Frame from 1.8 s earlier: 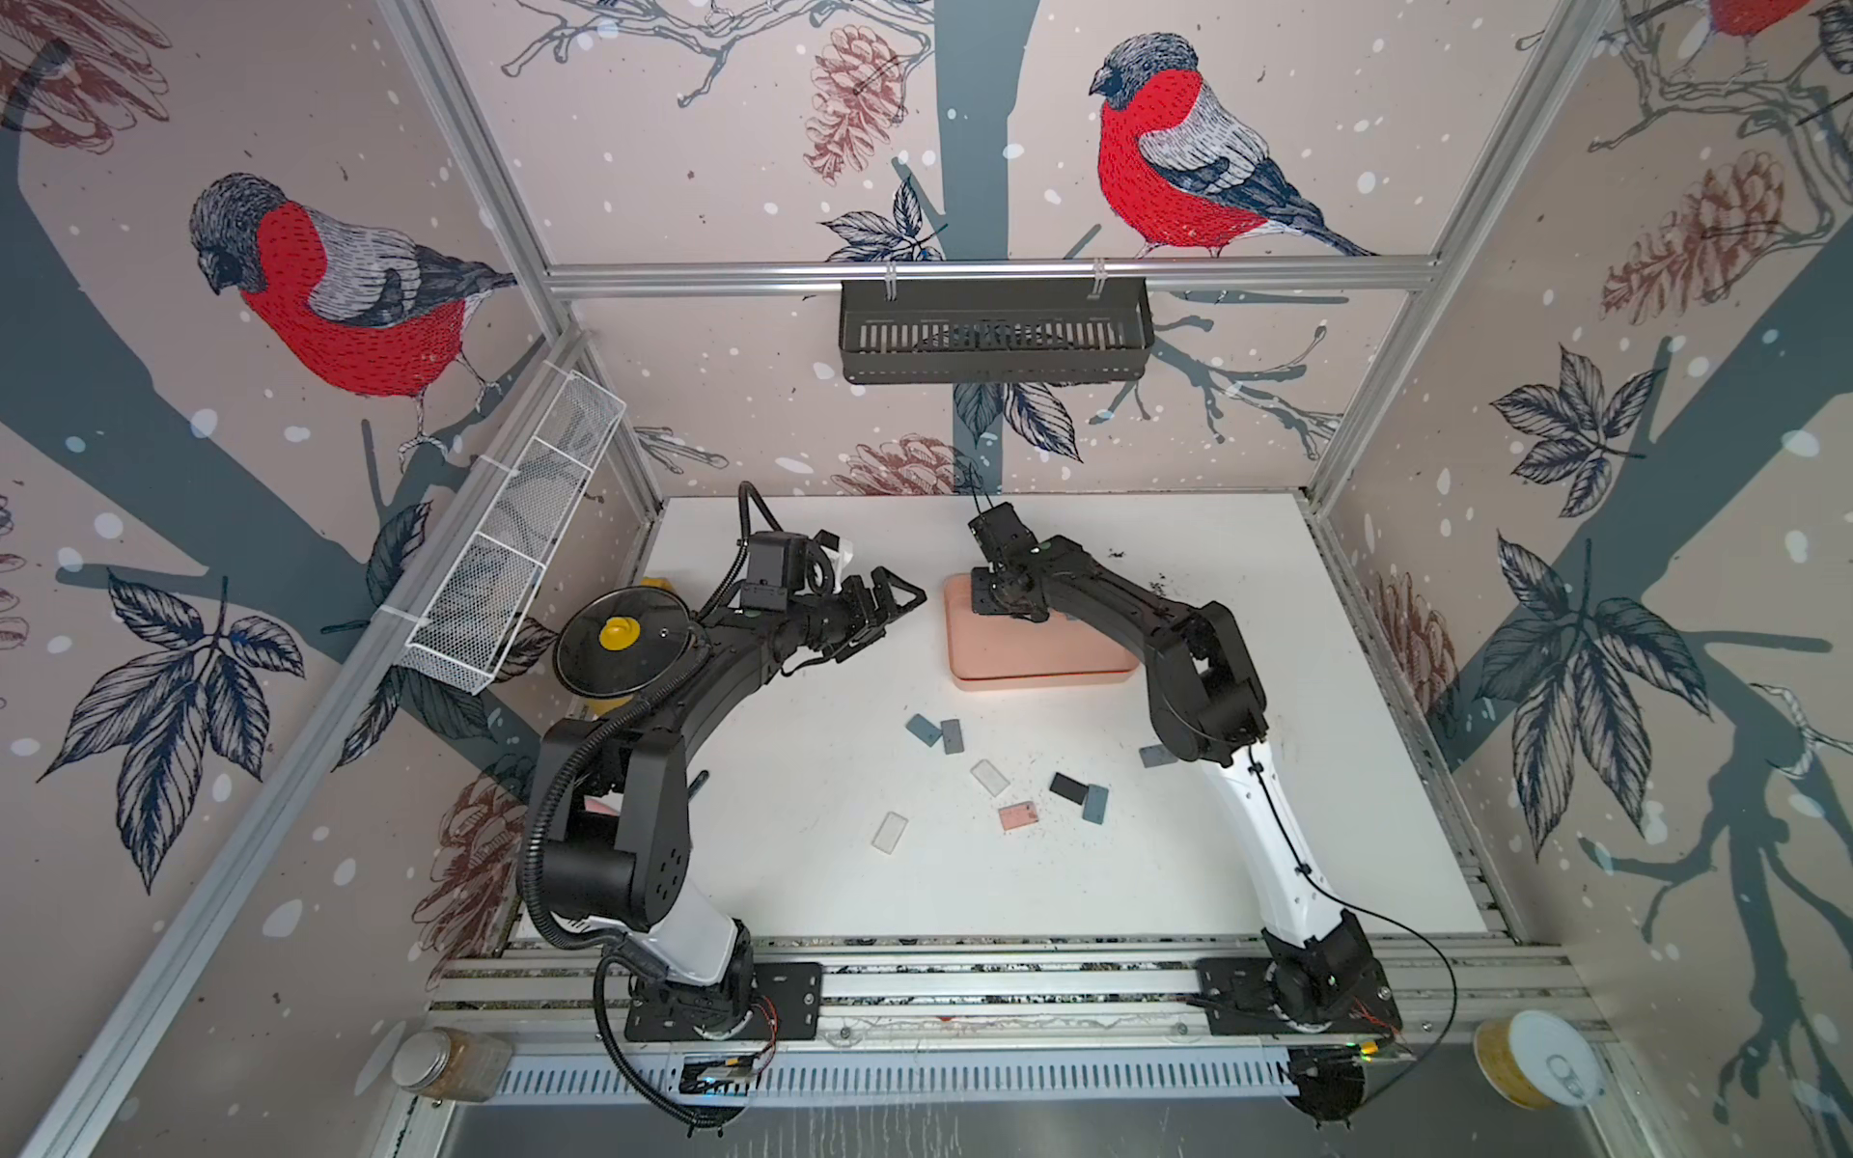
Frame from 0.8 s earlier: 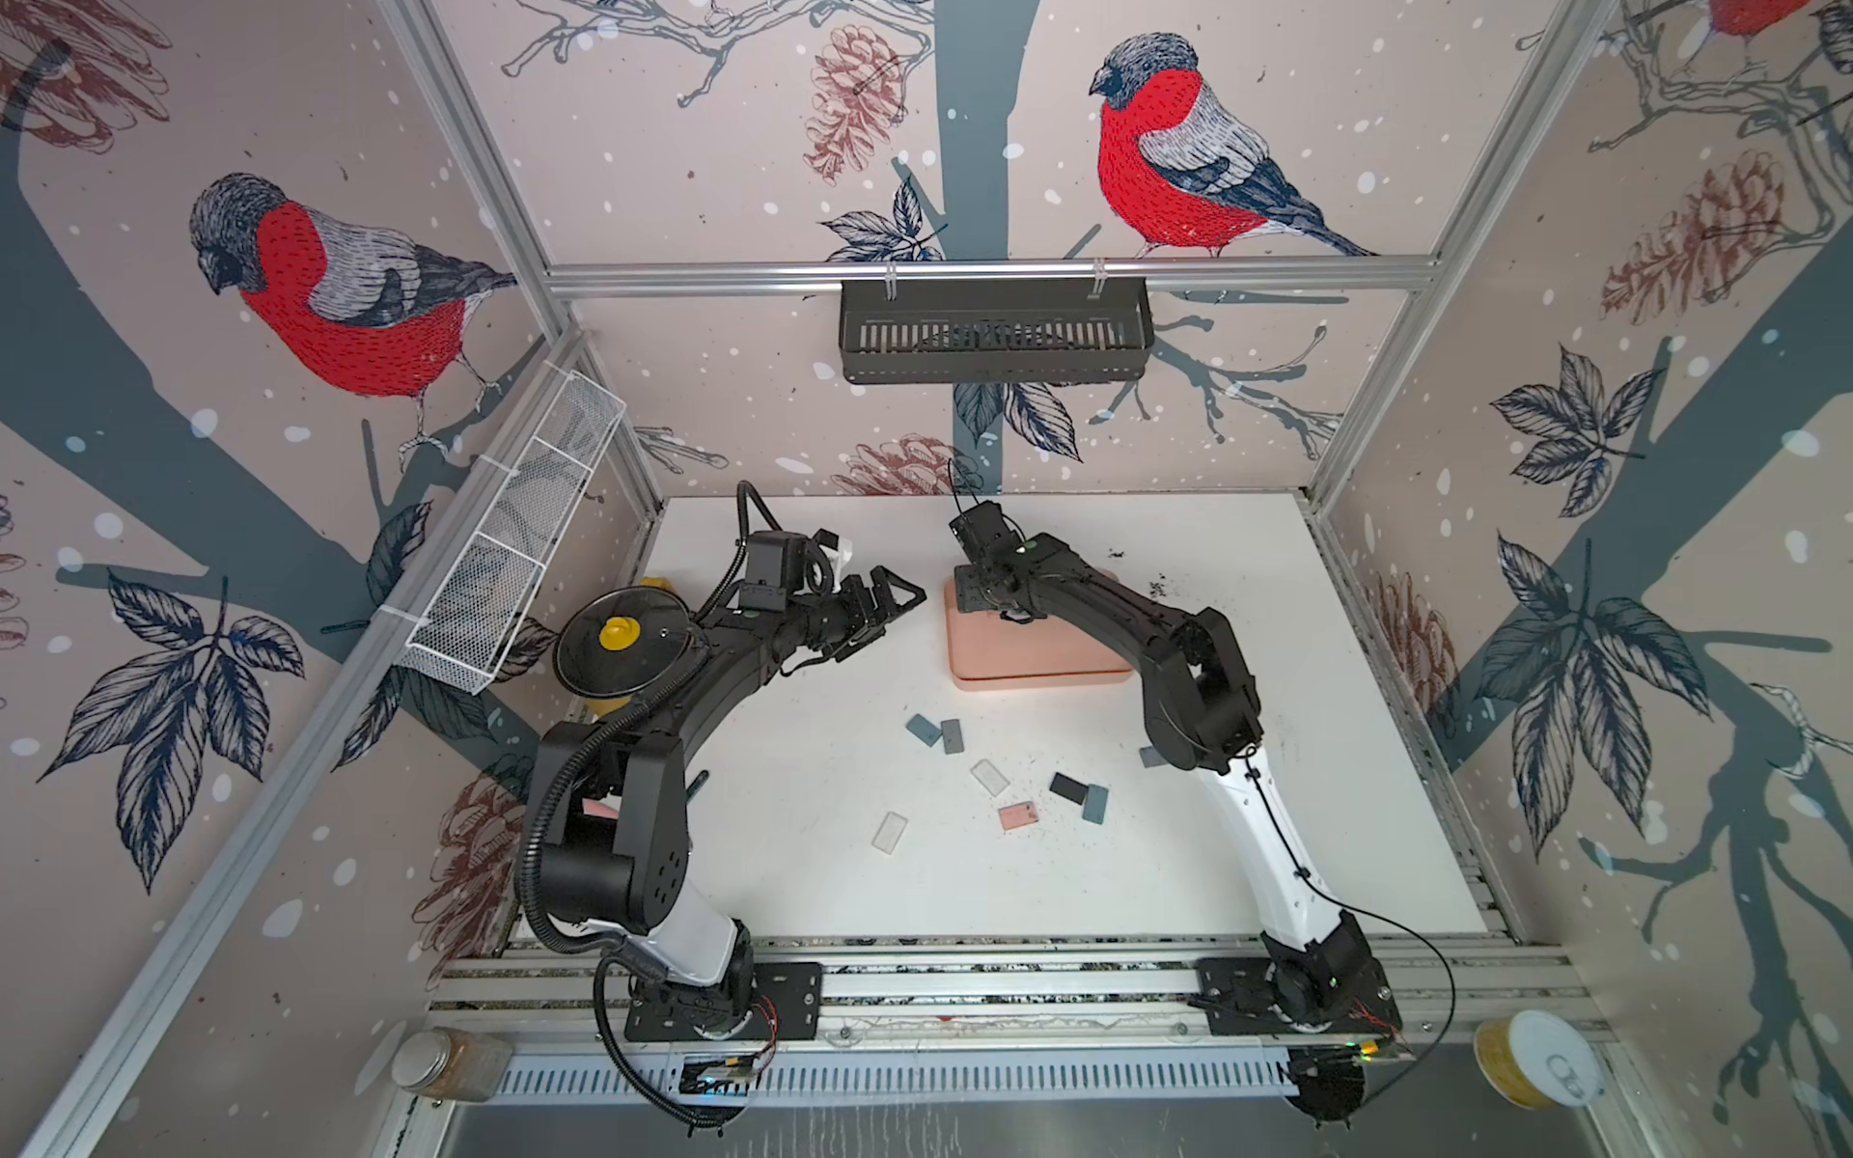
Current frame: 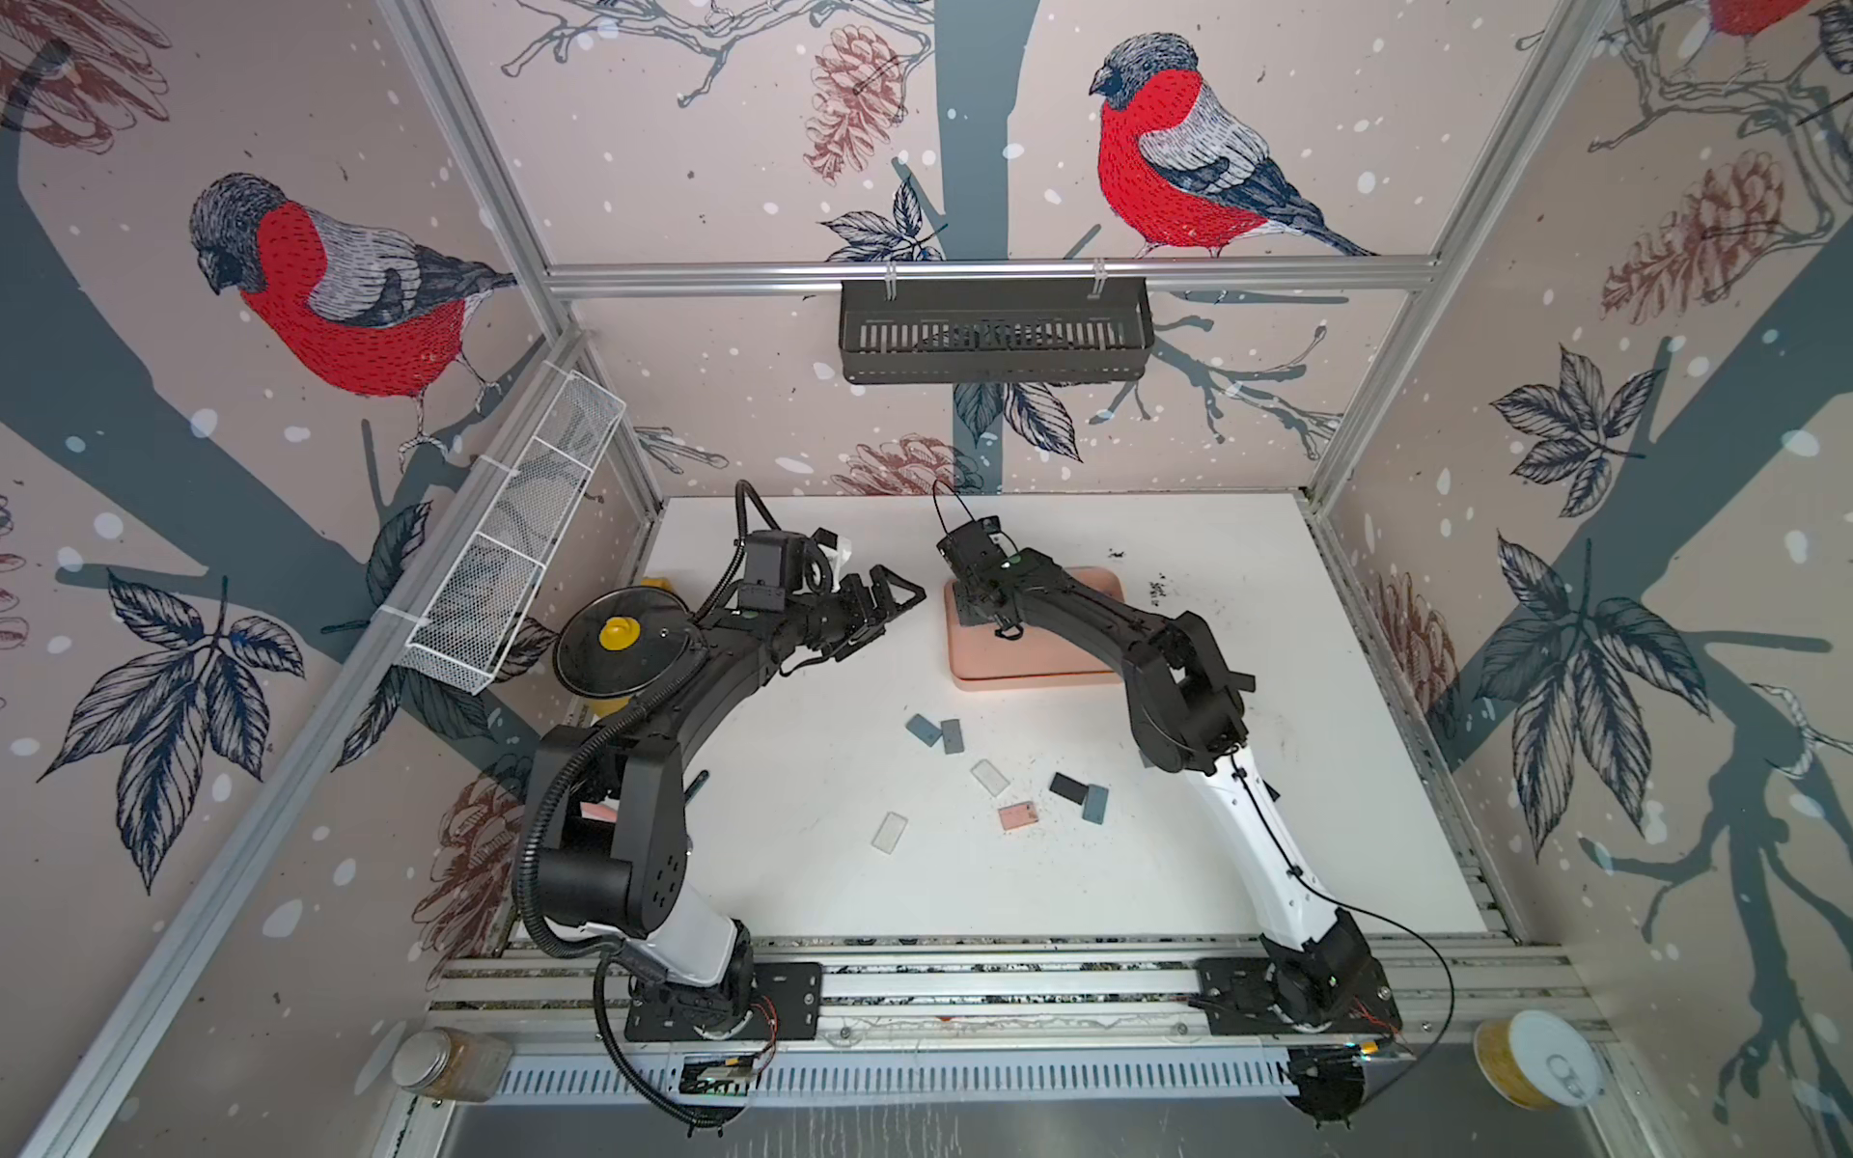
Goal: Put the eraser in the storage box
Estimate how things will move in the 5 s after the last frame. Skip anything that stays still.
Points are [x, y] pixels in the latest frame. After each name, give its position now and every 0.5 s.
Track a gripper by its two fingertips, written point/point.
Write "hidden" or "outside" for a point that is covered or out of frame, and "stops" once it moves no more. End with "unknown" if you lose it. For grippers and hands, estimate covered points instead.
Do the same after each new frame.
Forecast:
left gripper: [926, 593]/[886, 628] [926, 593]/[886, 628] [926, 593]/[886, 628] [925, 595]/[885, 629] [920, 609]/[881, 637] [915, 657]/[877, 672] [915, 728]/[877, 737] [915, 800]/[877, 803] [912, 844]/[876, 844] [913, 841]/[880, 841] [933, 822]/[902, 822]
right gripper: [964, 622]/[961, 596] [973, 620]/[970, 593] [976, 621]/[972, 595] [977, 618]/[972, 591] [991, 625]/[985, 592] [1019, 653]/[1013, 615] [1034, 673]/[1028, 634] [1048, 692]/[1042, 652] [1060, 701]/[1054, 659] [1073, 695]/[1068, 651] [1087, 691]/[1083, 647]

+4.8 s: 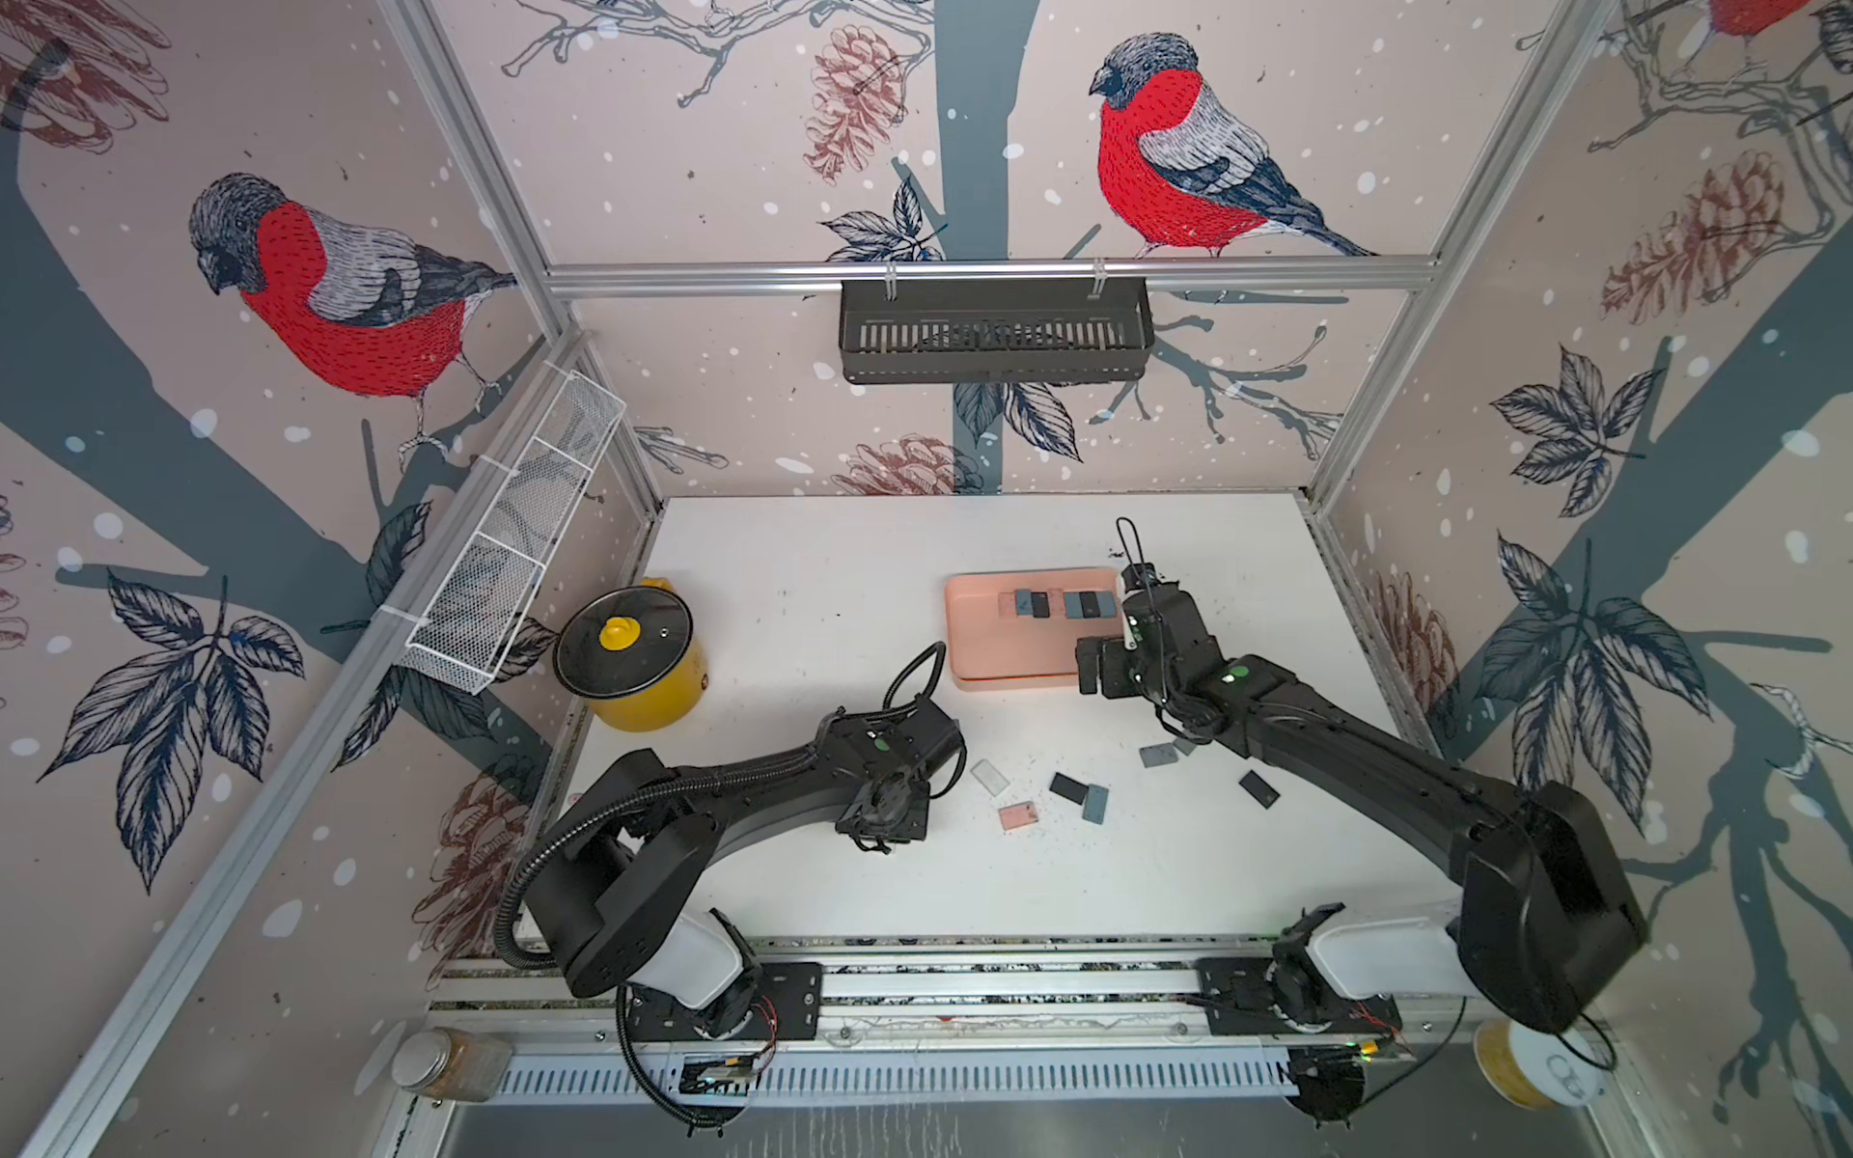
left gripper: [918, 837]/[886, 837] [955, 799]/[926, 799] [987, 669]/[961, 669] [1005, 608]/[979, 608] stops
right gripper: [1083, 692]/[1080, 648] [1094, 689]/[1089, 646] [1121, 669]/[1118, 625] [1112, 646]/[1109, 602] [1100, 648]/[1097, 605] stops

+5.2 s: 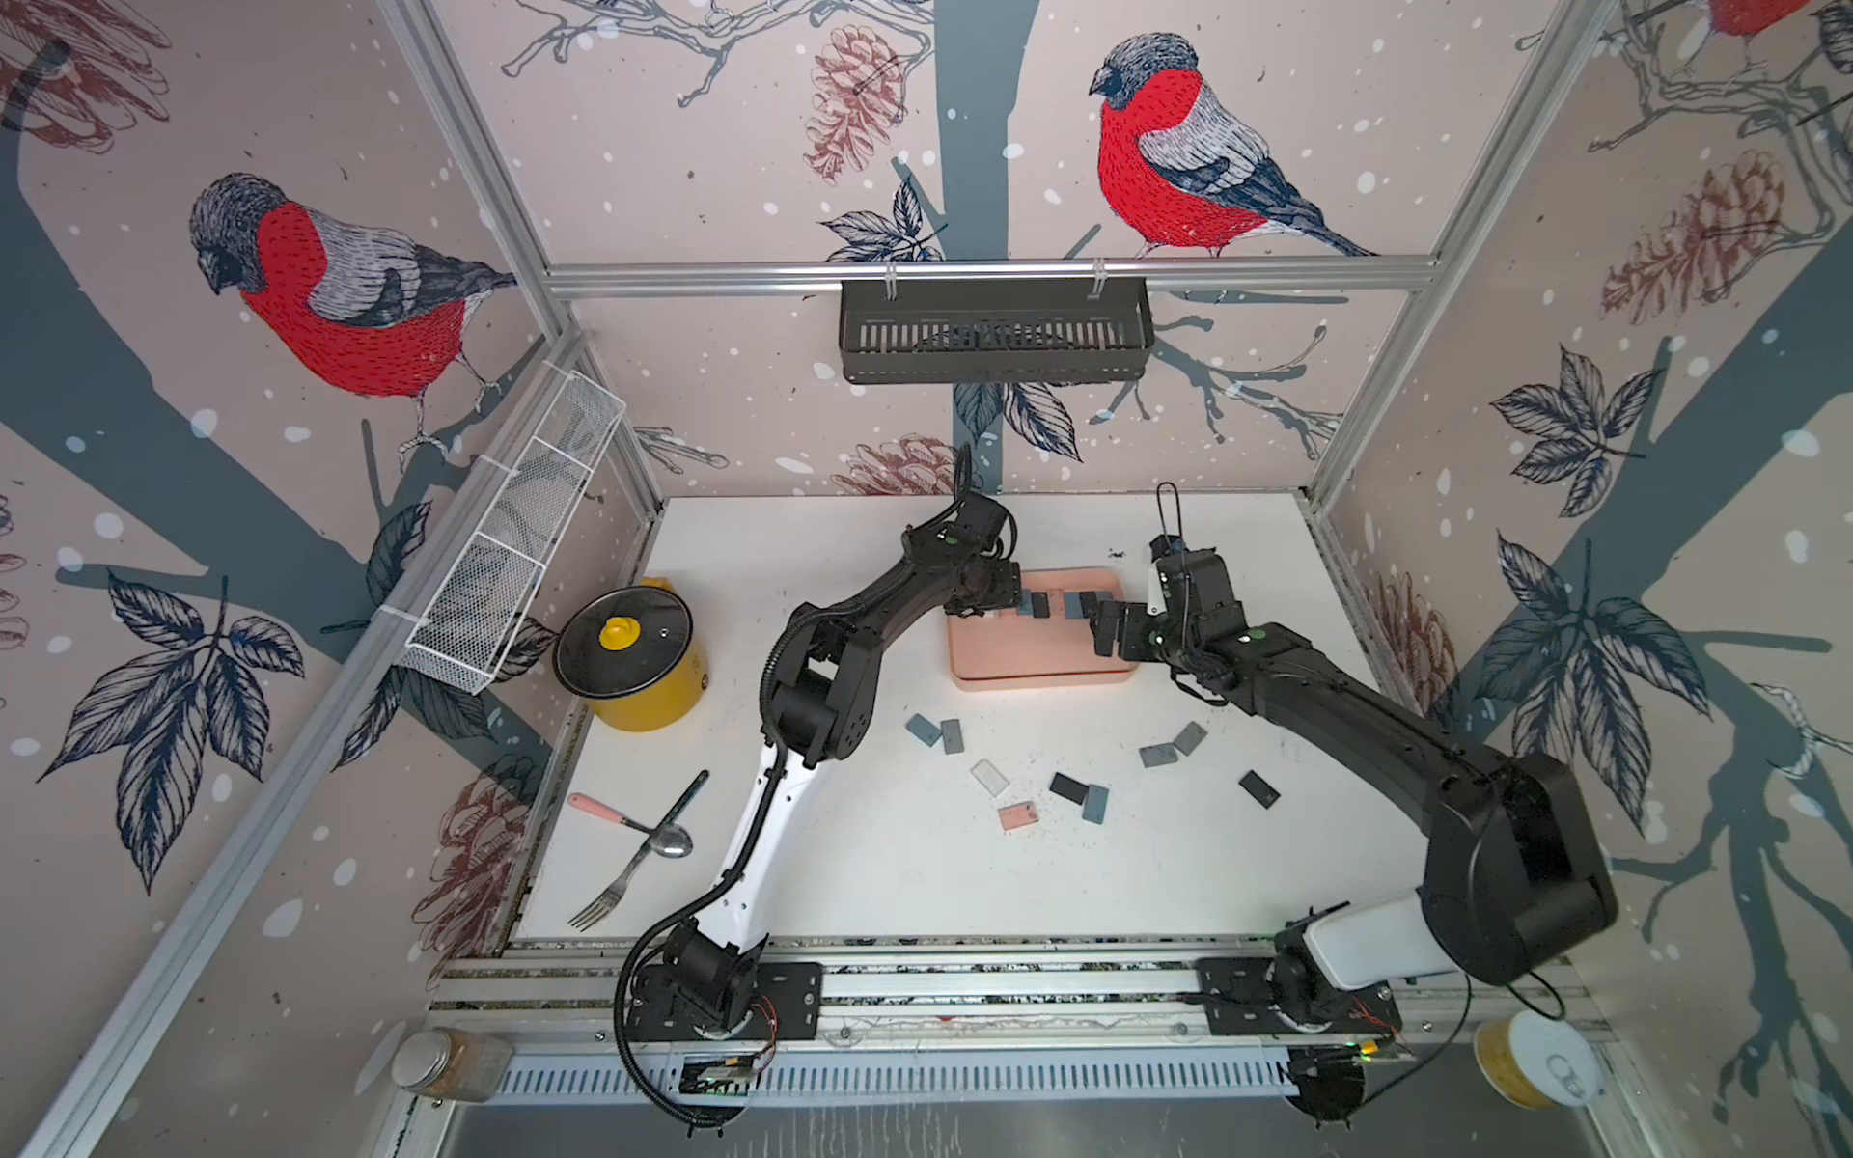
left gripper: [1016, 605]/[976, 611] [1025, 601]/[986, 610] [1031, 599]/[993, 608] [1051, 559]/[1022, 570] [1023, 597]/[1001, 616] [995, 634]/[980, 662] [980, 657]/[968, 689] [980, 654]/[969, 687] [974, 639]/[965, 676] [943, 617]/[931, 655] [933, 618]/[904, 658]
right gripper: [1097, 651]/[1094, 608] [1103, 650]/[1099, 608] [1112, 648]/[1106, 608] [1121, 672]/[1121, 628] [1095, 738]/[1094, 695] [1069, 805]/[1067, 762] [1067, 839]/[1064, 797] [1094, 823]/[1088, 786] [1092, 812]/[1086, 777] [1065, 727]/[1064, 691] [1013, 664]/[1011, 630]

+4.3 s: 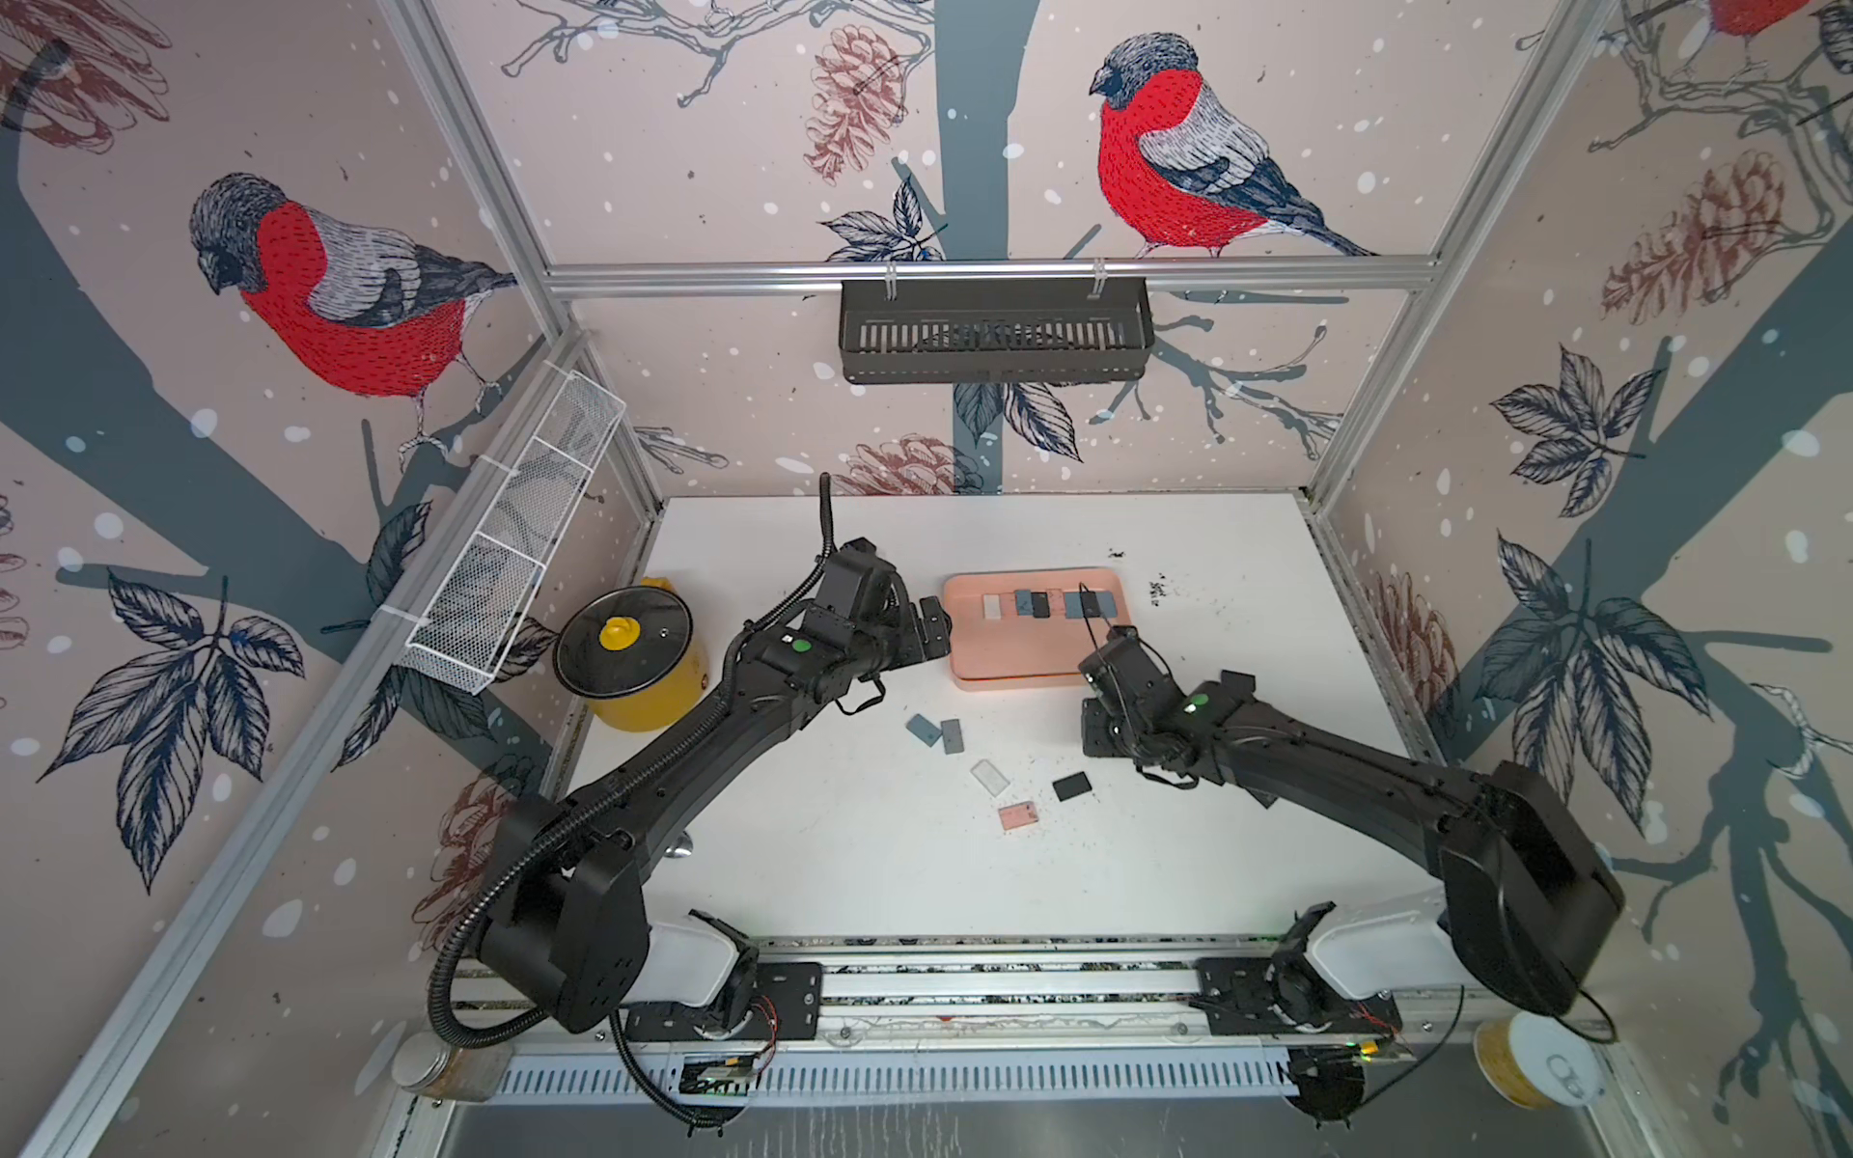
left gripper: [947, 617]/[941, 654] [937, 618]/[915, 657] [927, 619]/[889, 659] [924, 620]/[883, 660] [924, 620]/[883, 658] [924, 620]/[883, 657] [924, 620]/[883, 657] [921, 620]/[880, 654] [945, 629]/[909, 655] [987, 659]/[964, 682] [1066, 687]/[1051, 713]
right gripper: [1086, 753]/[1086, 715] [1034, 689]/[1032, 654] [981, 626]/[979, 593] [950, 608]/[949, 576] [950, 610]/[947, 578] [947, 608]/[947, 573] [950, 591]/[947, 553] [970, 591]/[964, 547] [1023, 591]/[1025, 547] [1088, 610]/[1094, 567] [1165, 643]/[1173, 597]

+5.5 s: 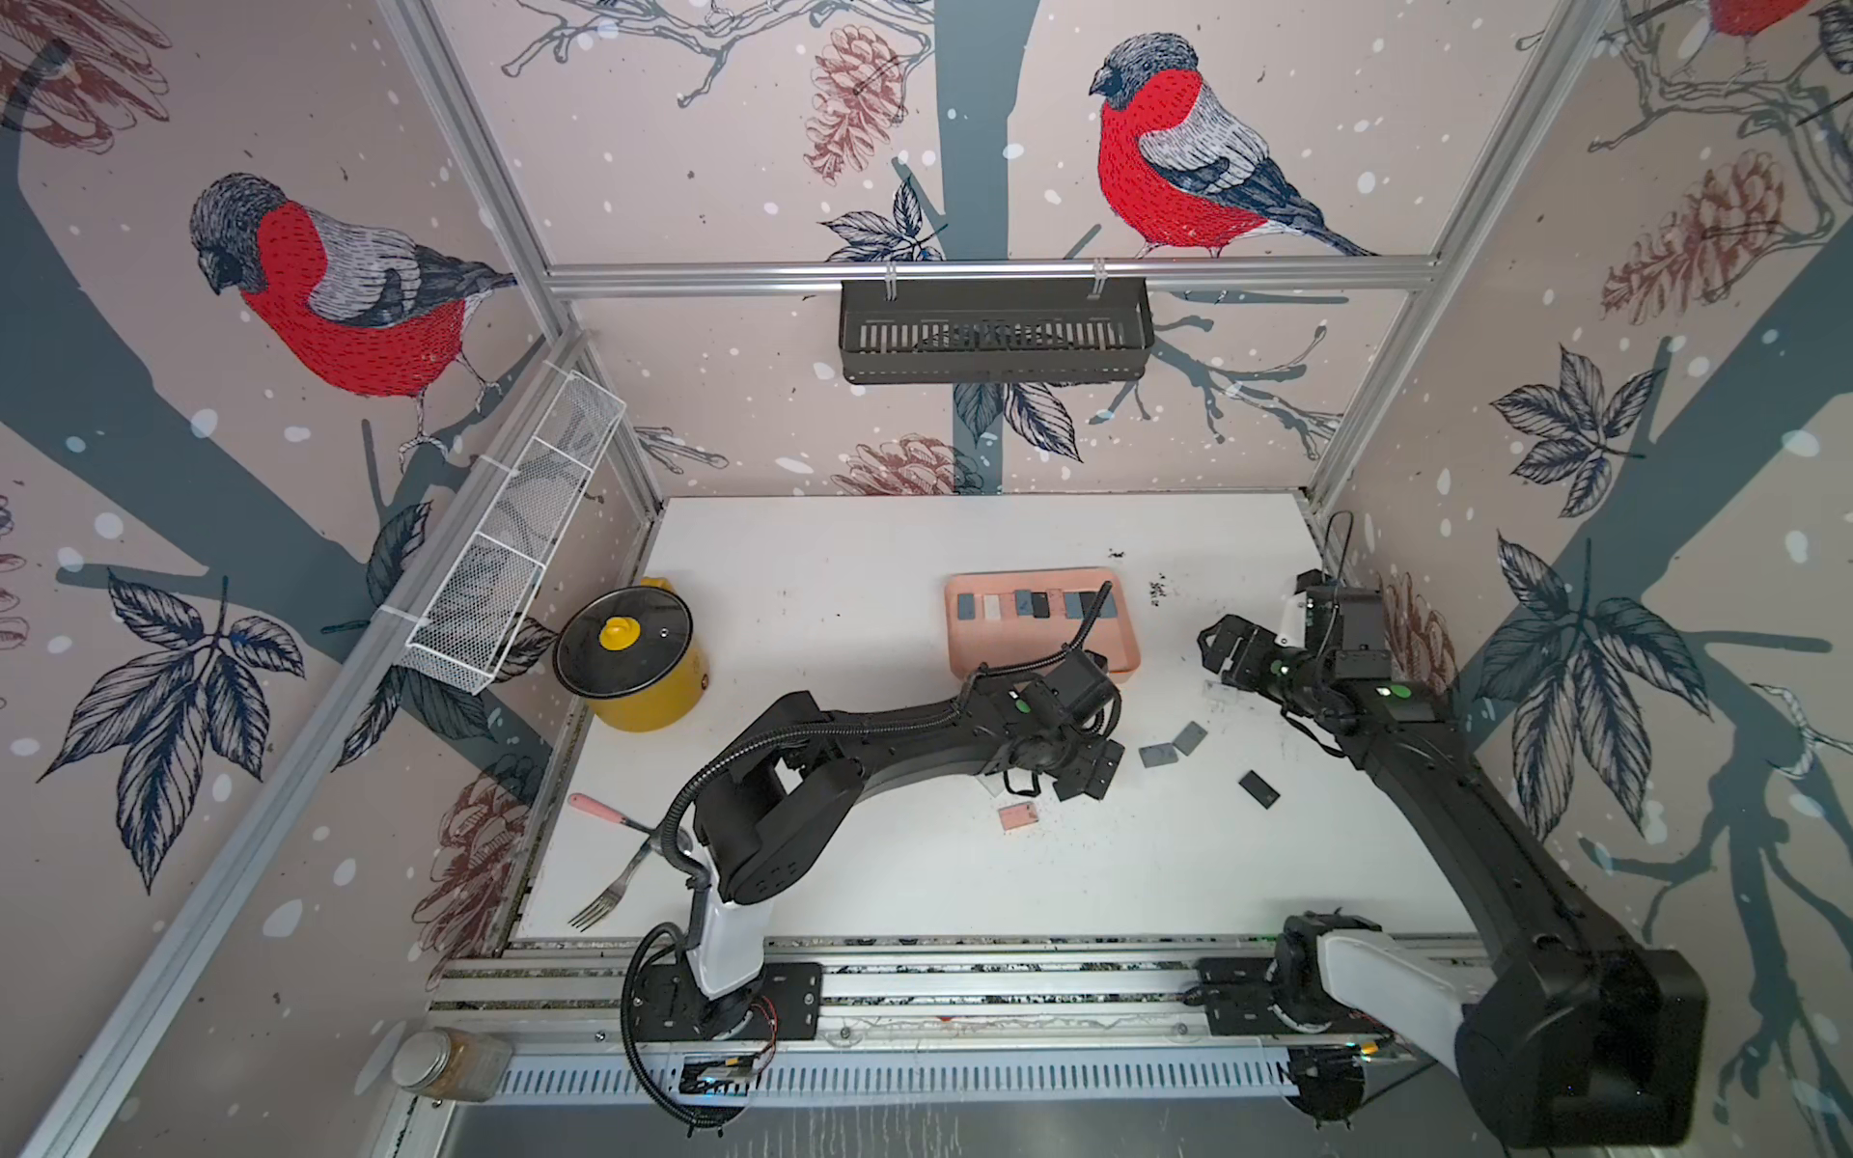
left gripper: [1121, 758]/[1100, 799] [1109, 805]/[1086, 831] [1102, 778]/[1080, 802] [1102, 729]/[1080, 750] [1101, 679]/[1080, 698] [1109, 612]/[1089, 626] [1115, 625]/[1097, 640] stops

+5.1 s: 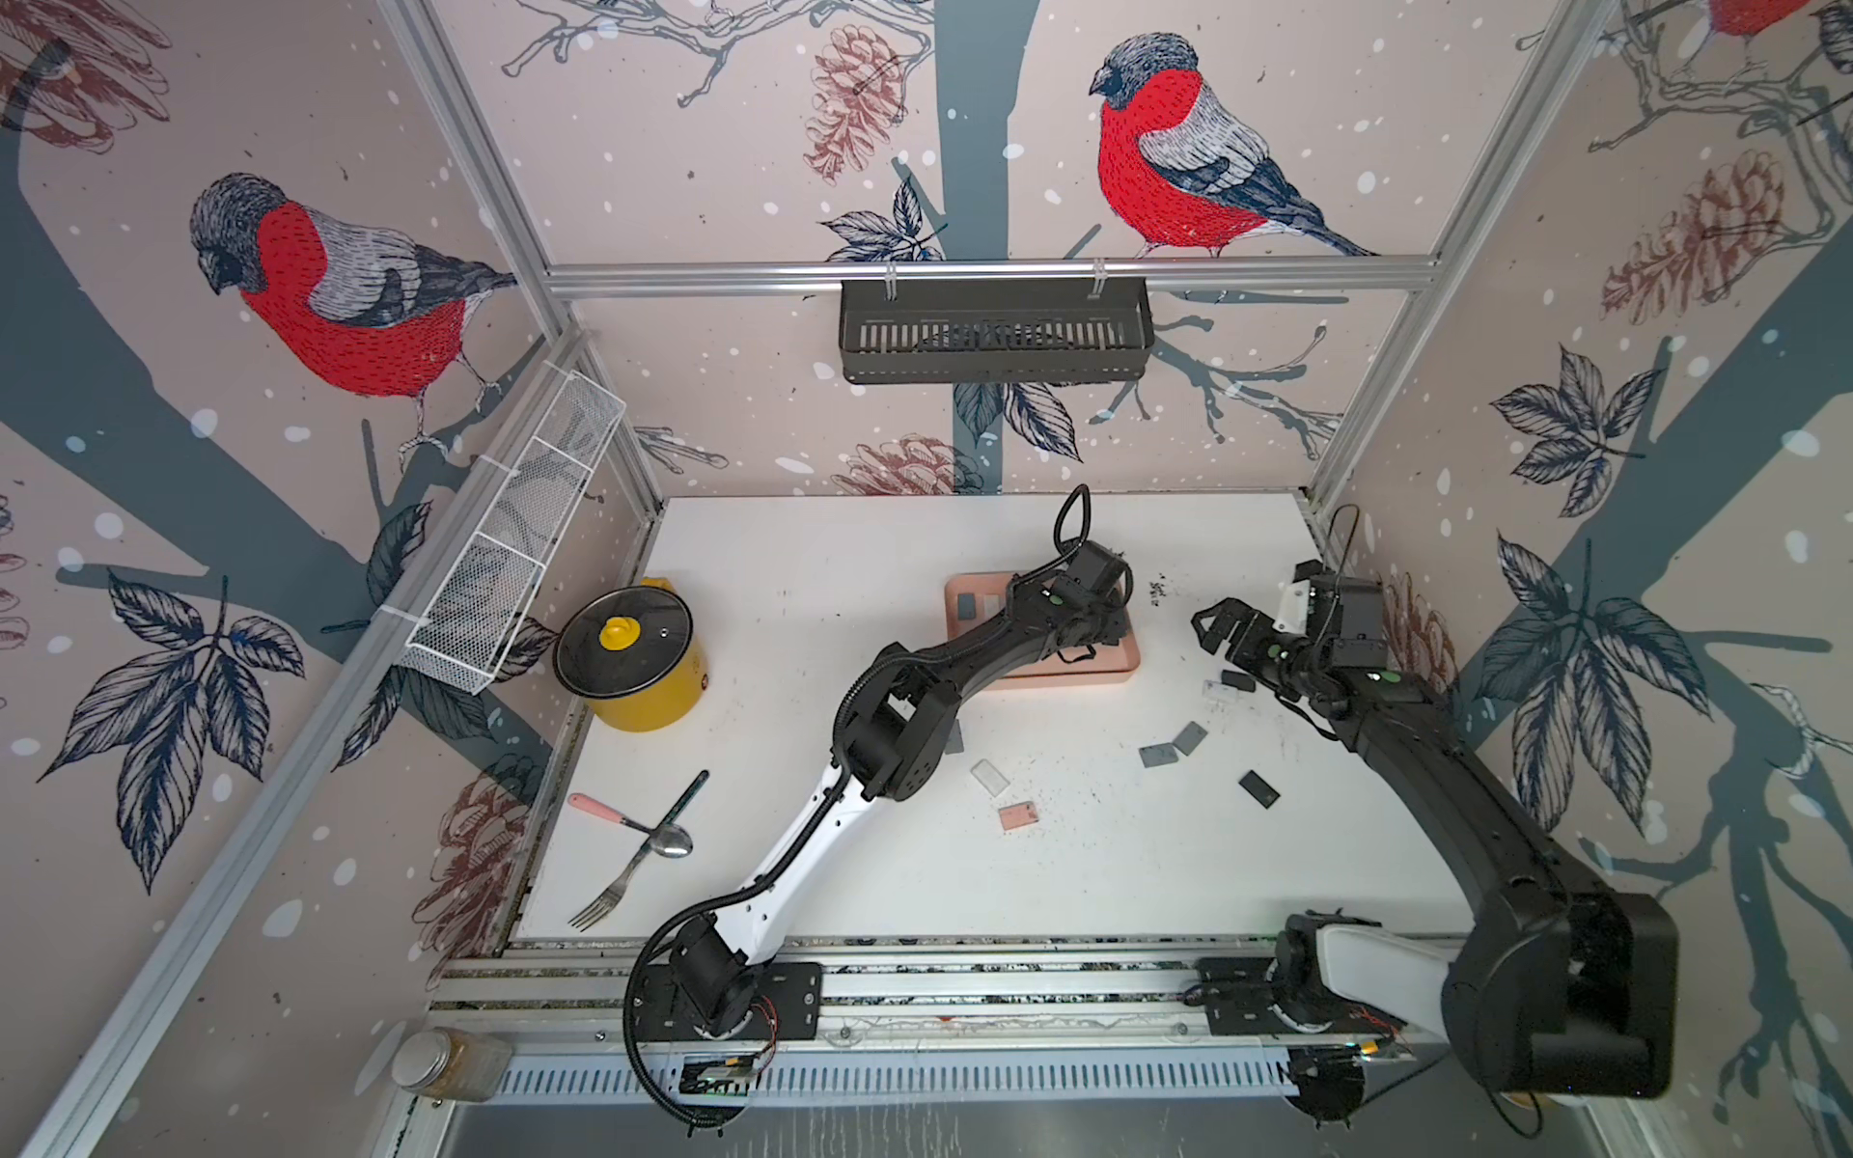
left gripper: [1126, 628]/[1100, 643] [1132, 622]/[1106, 637] [1121, 593]/[1100, 617] [1112, 620]/[1086, 649] [1103, 646]/[1071, 680] [1087, 638]/[1056, 675] stops
right gripper: [1196, 643]/[1213, 602] [1193, 643]/[1213, 602] [1152, 701]/[1161, 657] [1184, 724]/[1199, 682] [1216, 747]/[1236, 706] [1191, 748]/[1211, 707] [1172, 760]/[1191, 720] [1165, 778]/[1183, 738] [1152, 778]/[1169, 738] [1138, 776]/[1153, 738] [1132, 773]/[1147, 735]

